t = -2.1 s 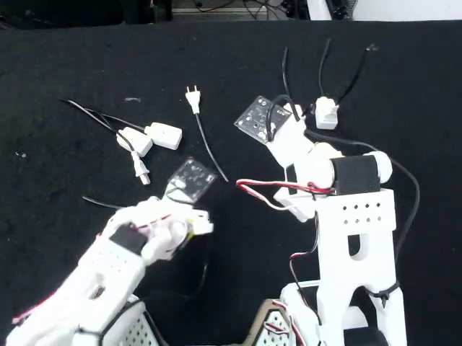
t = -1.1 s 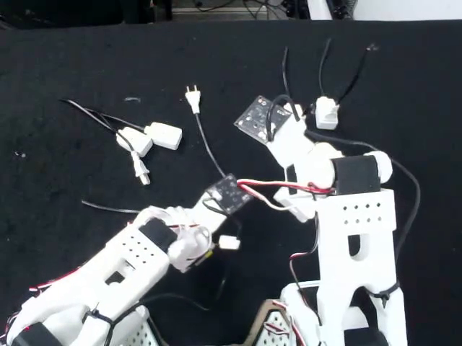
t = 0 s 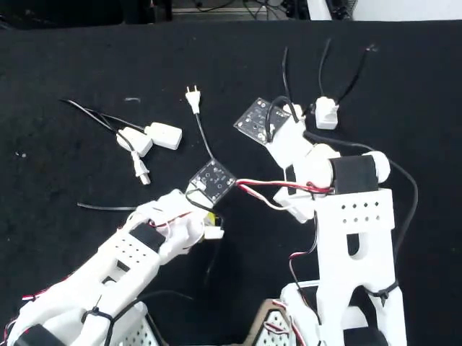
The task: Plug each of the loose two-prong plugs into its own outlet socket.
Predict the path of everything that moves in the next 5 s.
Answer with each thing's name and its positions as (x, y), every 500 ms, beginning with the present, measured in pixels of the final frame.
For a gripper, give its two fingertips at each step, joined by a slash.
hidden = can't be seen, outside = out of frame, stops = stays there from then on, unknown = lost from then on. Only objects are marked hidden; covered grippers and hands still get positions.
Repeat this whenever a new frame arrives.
white outlet socket with black cord: (187, 219) (188, 217) (194, 215) (201, 216) (206, 223) stops
left gripper: (183, 207)/(186, 232) (174, 205)/(178, 228) (167, 204)/(173, 223) (154, 202)/(162, 216) (132, 197)/(142, 206) (77, 186)/(91, 187) (76, 194)/(91, 191) (88, 199)/(105, 196) (77, 200)/(92, 196) stops
right gripper: (297, 200)/(289, 208) (297, 200)/(289, 208) (297, 200)/(289, 208) (290, 204)/(282, 212) (272, 213)/(265, 222) (249, 221)/(243, 232) (236, 211)/(232, 225) (228, 213)/(225, 230) (220, 209)/(218, 227) (215, 206)/(212, 223) (216, 206)/(212, 223)

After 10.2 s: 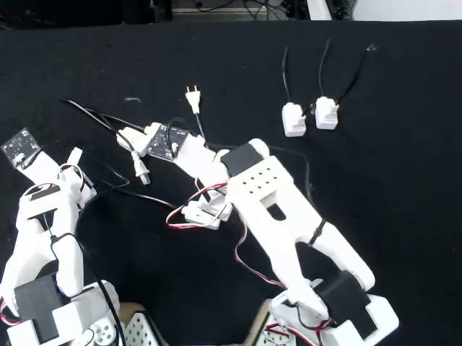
left gripper: (77, 200)/(92, 196) (77, 200)/(92, 196) (77, 200)/(92, 196) (77, 200)/(92, 196) (77, 200)/(92, 196) (77, 200)/(92, 196) (77, 200)/(92, 196) (77, 200)/(92, 196) (77, 200)/(92, 196) (77, 200)/(92, 196) (88, 199)/(104, 195)
right gripper: (218, 202)/(208, 218) (220, 205)/(211, 220) (221, 207)/(212, 221) (218, 203)/(208, 219) (216, 204)/(206, 220) (214, 205)/(204, 221) (215, 205)/(205, 221) (219, 206)/(211, 221) (225, 204)/(217, 219) (228, 204)/(222, 220) (213, 206)/(204, 220)

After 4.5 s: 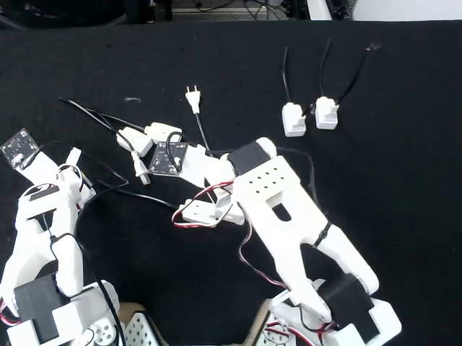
left gripper: (77, 200)/(92, 196) (88, 199)/(104, 195) (103, 196)/(118, 196) (118, 194)/(133, 196) (127, 193)/(142, 197) (128, 193)/(142, 197) (118, 194)/(132, 197) (105, 194)/(119, 197) (92, 195)/(107, 196) stops
right gripper: (228, 204)/(222, 220) (213, 206)/(204, 220) (206, 209)/(197, 223) (199, 213)/(190, 226) (193, 217)/(185, 230) (188, 223)/(181, 237) (194, 216)/(185, 230) (202, 205)/(191, 220) (209, 195)/(198, 210) (209, 197)/(198, 213) (208, 199)/(199, 216)

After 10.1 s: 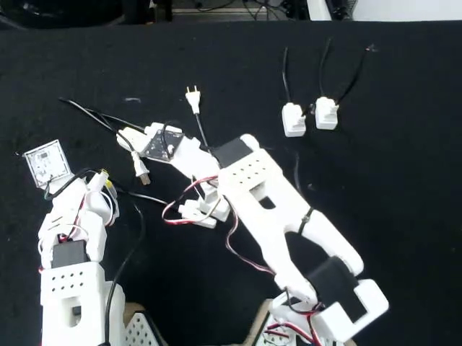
white outlet socket with black cord: (199, 214) (199, 213) (200, 216) (194, 216) (193, 216) (232, 174) (276, 124) (263, 118) (260, 121) stops
white two-prong plug with black cord: (141, 168) (141, 168) (141, 168) hidden hidden (173, 122) (177, 120) stops
left gripper: (92, 195)/(107, 196) (92, 195)/(107, 196) (92, 195)/(107, 196) (65, 203)/(80, 201) (58, 206)/(72, 203) (57, 206)/(71, 203) (60, 205)/(74, 203) stops
right gripper: (214, 202)/(204, 218) (210, 204)/(200, 221) (209, 206)/(199, 224) (203, 207)/(191, 226) (202, 207)/(190, 227) (242, 168)/(226, 183) (288, 124)/(266, 130) (275, 119)/(252, 121) (271, 122)/(248, 123) (275, 114)/(248, 112) (287, 79)/(263, 79)

